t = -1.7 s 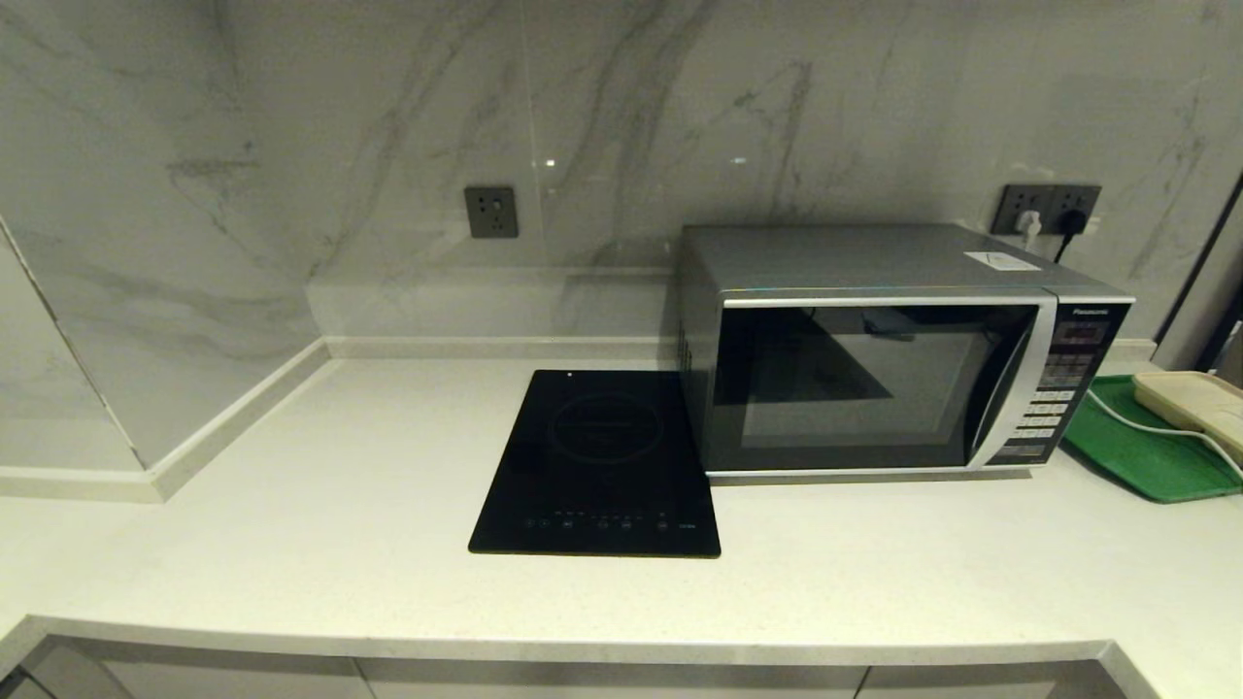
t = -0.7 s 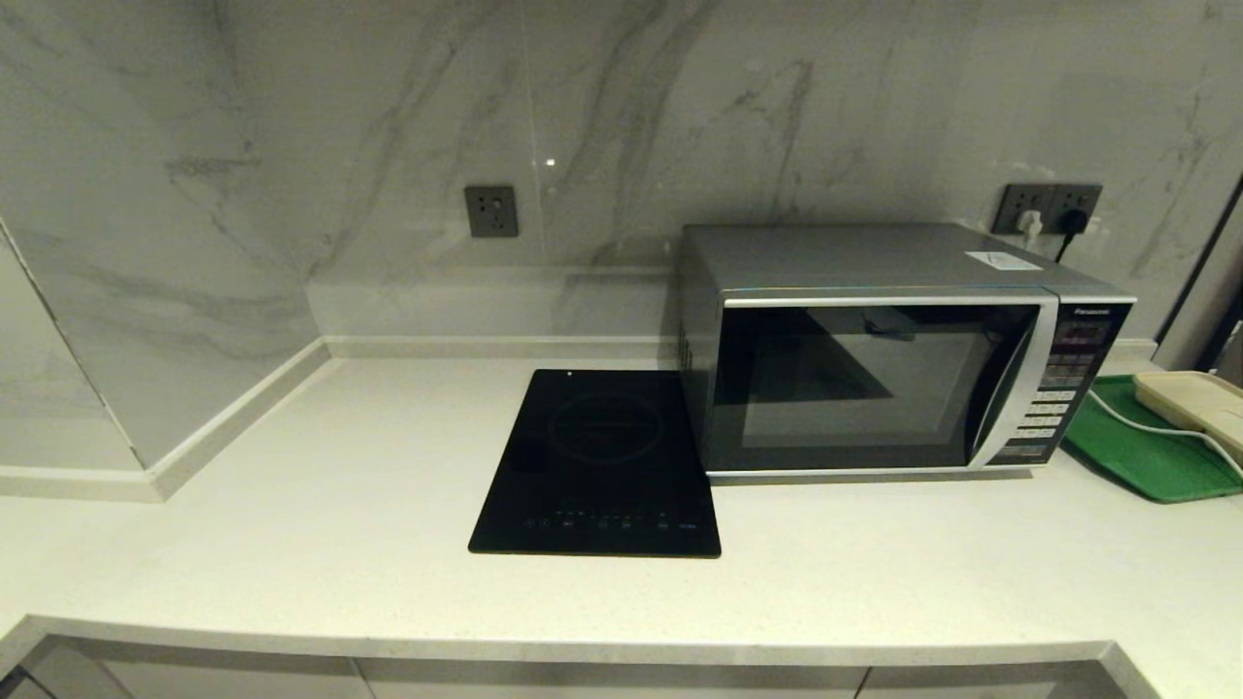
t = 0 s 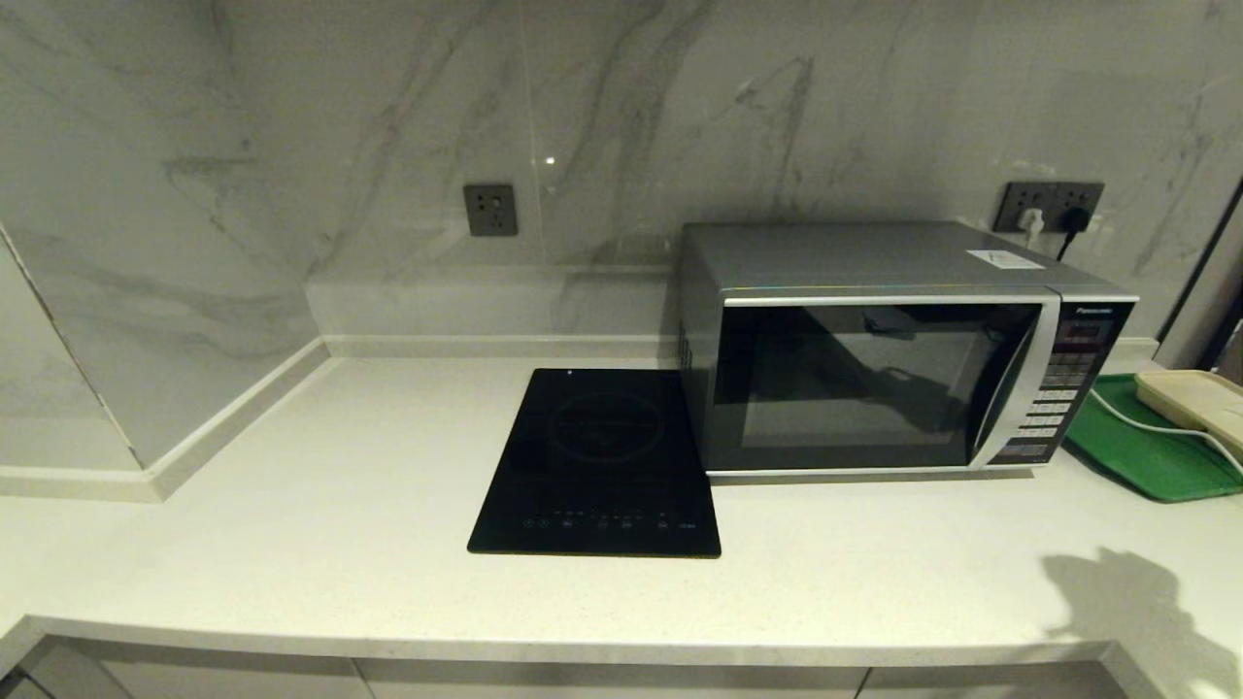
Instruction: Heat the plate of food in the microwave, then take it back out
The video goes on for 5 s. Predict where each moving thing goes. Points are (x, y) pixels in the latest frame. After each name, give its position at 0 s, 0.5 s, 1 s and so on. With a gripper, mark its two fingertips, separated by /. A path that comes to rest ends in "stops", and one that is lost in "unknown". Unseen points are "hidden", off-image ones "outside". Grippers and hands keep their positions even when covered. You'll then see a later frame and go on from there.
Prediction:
robot's right gripper: outside outside (1230, 462)/outside (1102, 425)/(1201, 440) (1017, 421)/(1110, 455) (990, 435)/(1074, 478) (985, 422)/(1064, 469) (980, 416)/(1055, 464) (993, 407)/(1064, 455) (1014, 408)/(1085, 457) (1033, 411)/(1106, 462)

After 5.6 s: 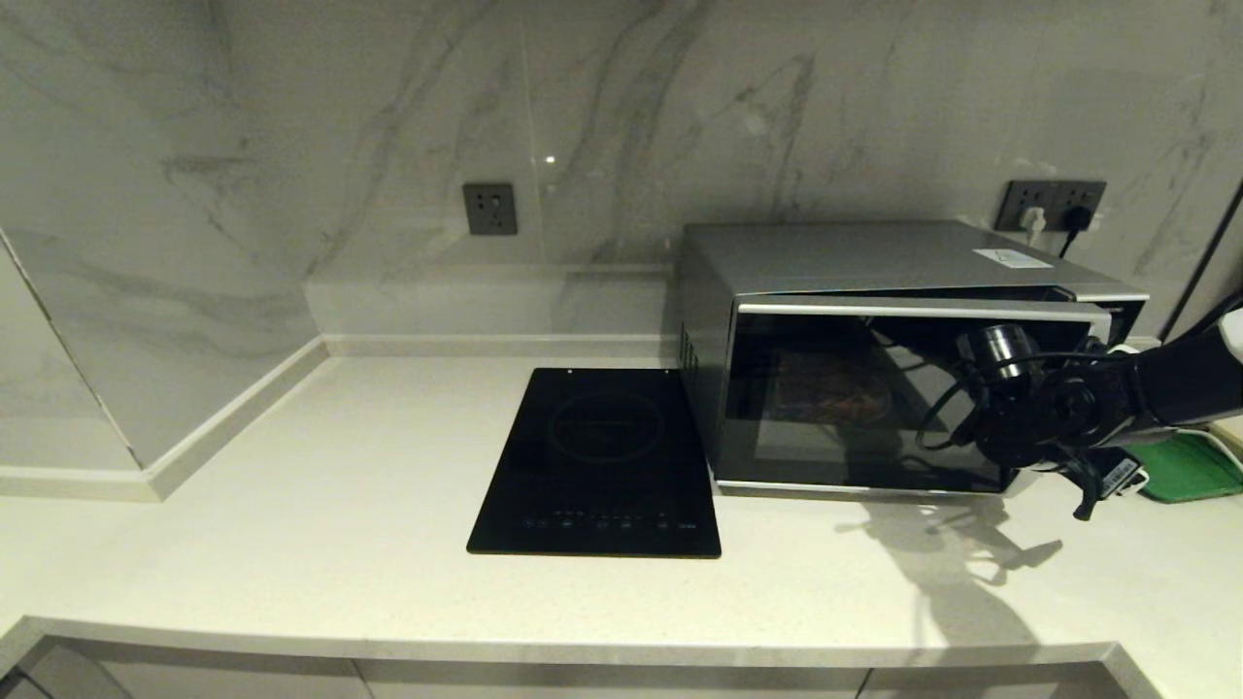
silver microwave door with dark glass: (899, 400) (899, 400) (899, 400) (899, 400) (899, 400) (899, 400) (899, 400) (901, 401) (903, 404) (926, 432) (942, 463)
robot's right gripper: (1056, 427)/(1140, 483) (979, 460)/(1068, 509) (1016, 425)/(1065, 453) (1090, 429)/(1092, 431) (1081, 294)/(1084, 295) (1049, 281)/(1051, 282) (1054, 277)/(1056, 278) (1052, 298)/(1053, 299) (1059, 313)/(1060, 314) (1085, 363)/(1087, 364) (1098, 386)/(1101, 387)

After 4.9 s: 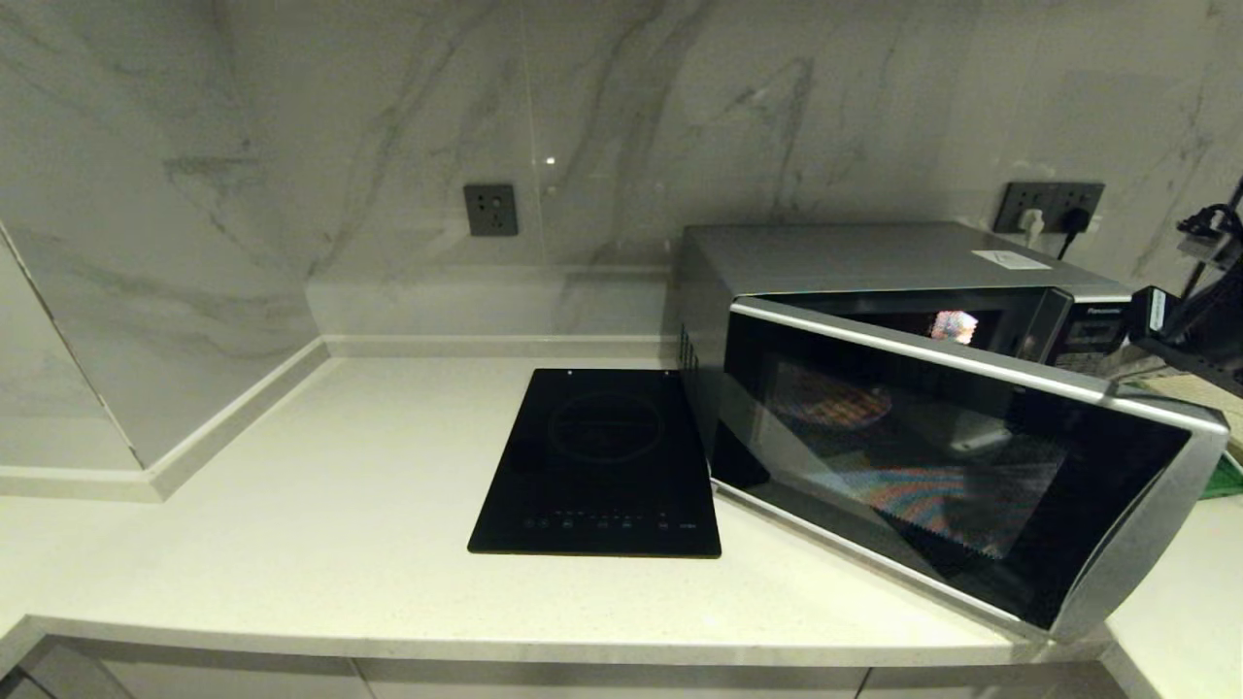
silver microwave door with dark glass: (942, 454) (944, 487) (940, 502) (927, 514) (905, 526) (884, 534) (873, 537) (870, 538) (870, 538) (868, 538) (835, 543)
robot's right gripper: (1093, 383)/(1095, 384) (1115, 417)/(1117, 418) (1096, 461)/(1098, 461) (1082, 510)/(1084, 510) (1082, 556)/(1082, 554) (1073, 562)/(1073, 560) (1087, 554)/(1088, 553) (1068, 571)/(1068, 570) (1068, 621)/(1067, 617) (1023, 577)/(1023, 574) (951, 551)/(950, 549)

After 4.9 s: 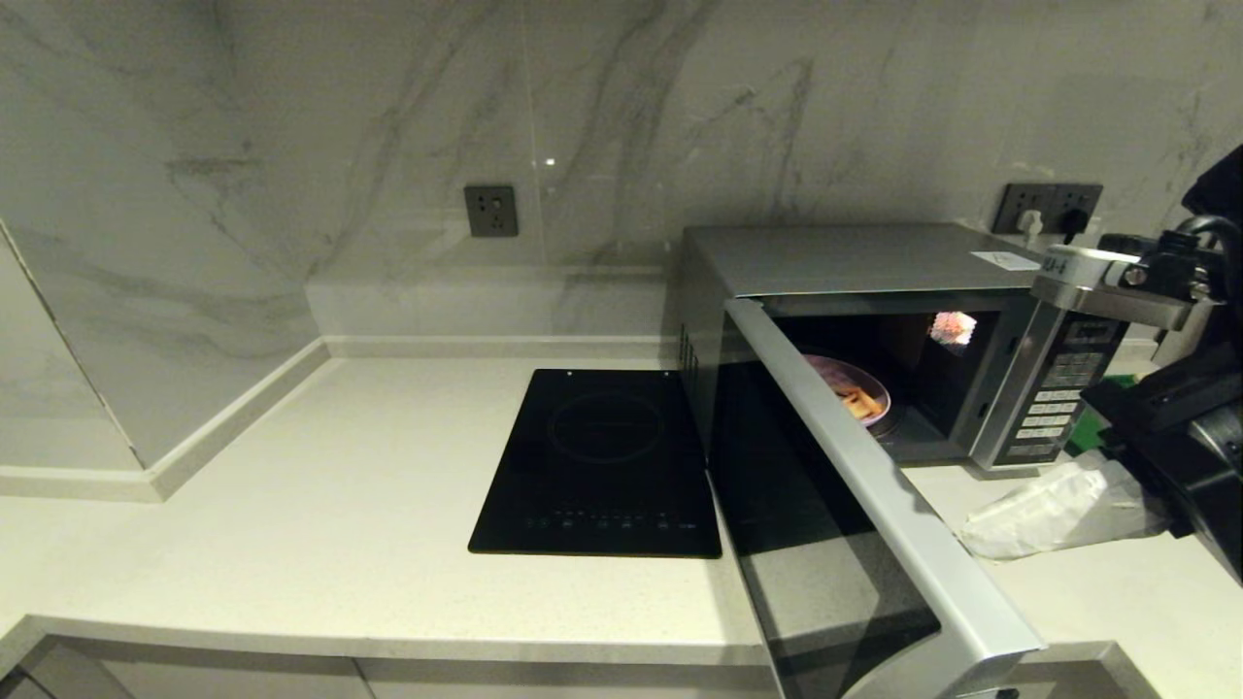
silver microwave door with dark glass: (845, 542) (809, 545) (799, 546) stops
robot's right gripper: (966, 549)/(966, 547) (932, 553)/(931, 551) (988, 463)/(989, 463) (1043, 430)/(1046, 431) (993, 411)/(996, 413) (980, 409)/(995, 417) (925, 412)/(982, 449) (886, 407)/(938, 459) (883, 413)/(935, 467) (875, 418)/(927, 471) (869, 422)/(920, 474)

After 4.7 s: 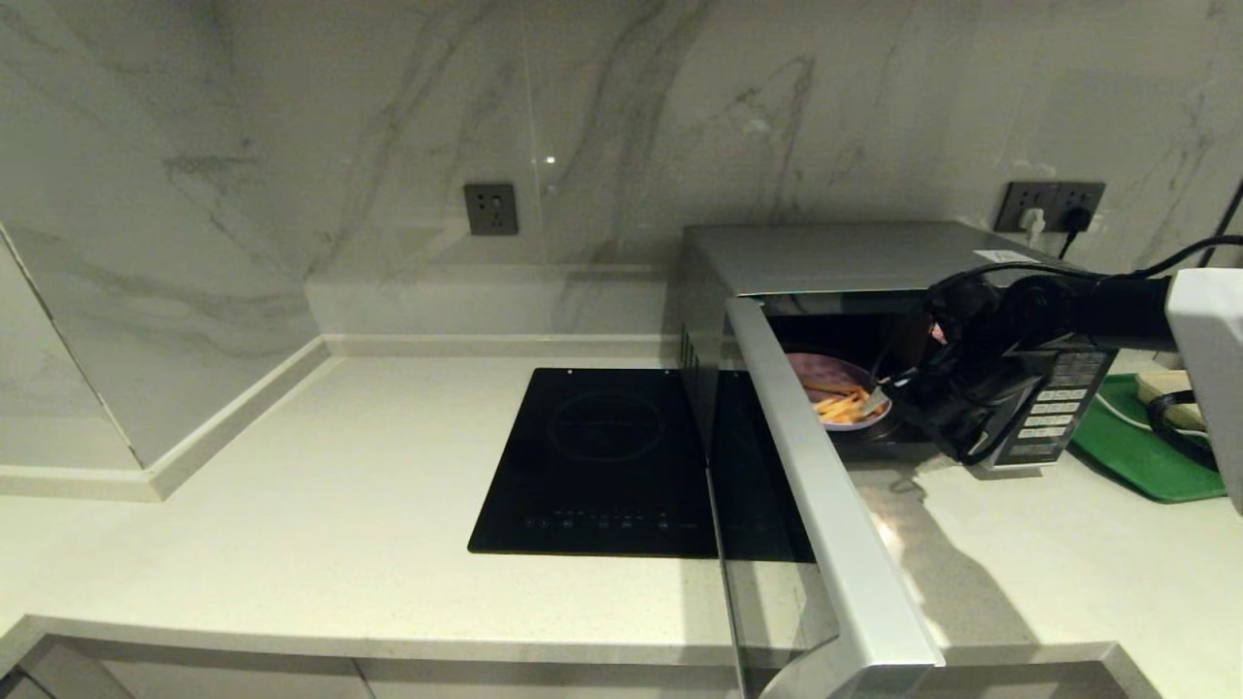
purple plate of fries: (827, 392) (827, 392) (828, 393) (829, 394) (830, 395) (835, 399) (840, 401) (844, 406) (848, 411) (848, 406) (843, 391)
robot's right gripper: (872, 422)/(925, 474) (867, 422)/(918, 473) (868, 428)/(920, 478) (871, 433)/(925, 483) (871, 431)/(925, 482) (882, 441)/(940, 491) (886, 437)/(943, 487) (899, 446)/(929, 473) (911, 456)/(913, 458) (903, 442)/(905, 443) (897, 426)/(898, 428)

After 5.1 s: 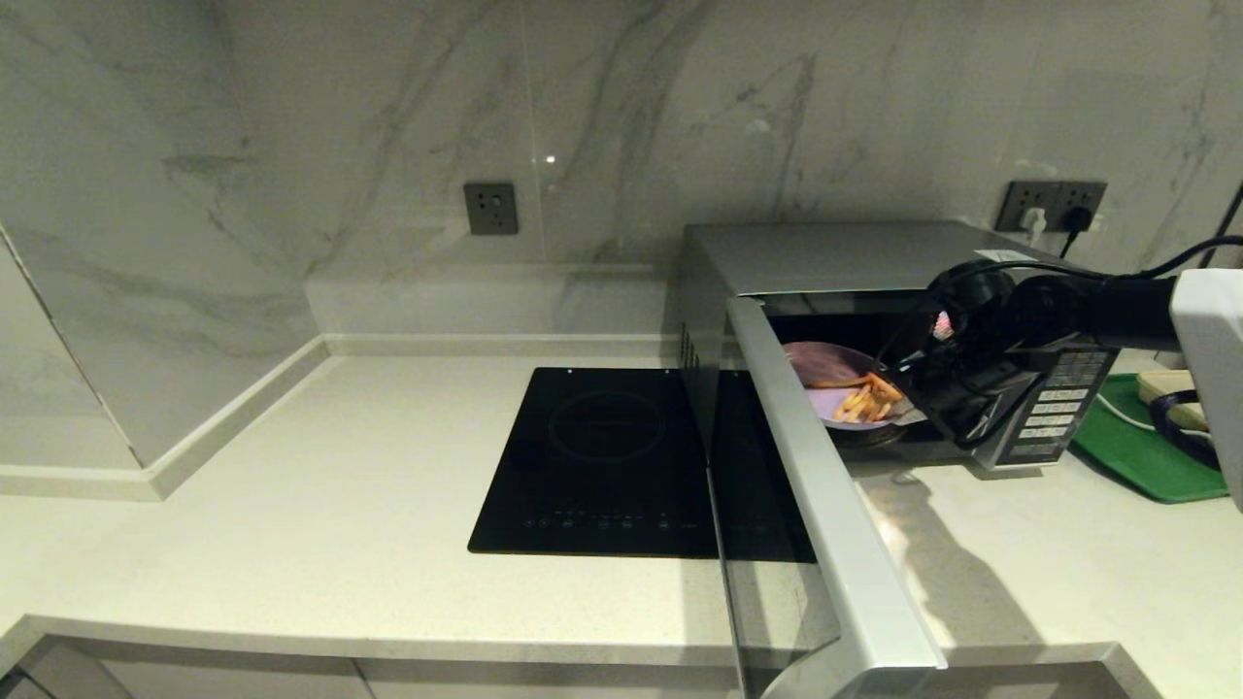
purple plate of fries: (841, 386) (886, 414) (945, 422) (1002, 430) (1069, 449) (1130, 468) (1174, 479) (1219, 491) (1239, 505) (1237, 521) (1233, 537)
robot's right gripper: (900, 424)/(902, 425) (954, 452)/(956, 454) (1027, 472)/(1029, 474) (1076, 474)/(1079, 477) (1170, 510)/(1173, 513) outside outside outside outside outside outside

